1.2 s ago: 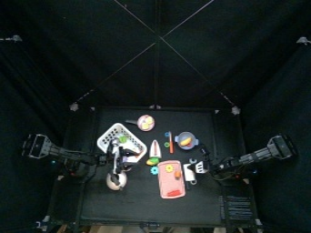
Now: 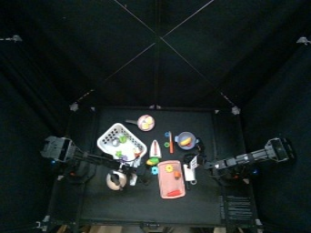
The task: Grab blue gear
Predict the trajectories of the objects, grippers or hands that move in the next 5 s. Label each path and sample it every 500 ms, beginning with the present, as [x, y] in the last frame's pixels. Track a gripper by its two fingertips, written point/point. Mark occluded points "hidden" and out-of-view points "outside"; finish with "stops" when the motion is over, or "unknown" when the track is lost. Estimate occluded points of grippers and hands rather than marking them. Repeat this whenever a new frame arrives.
robot's left gripper: [152, 172]/[149, 183] [155, 171]/[153, 182] [157, 168]/[155, 179] [158, 166]/[156, 177] [158, 165]/[156, 176] [158, 166]/[156, 176] [154, 166]/[153, 176] [154, 167]/[152, 177] [154, 167]/[153, 177] [155, 165]/[153, 176] [155, 163]/[153, 173]

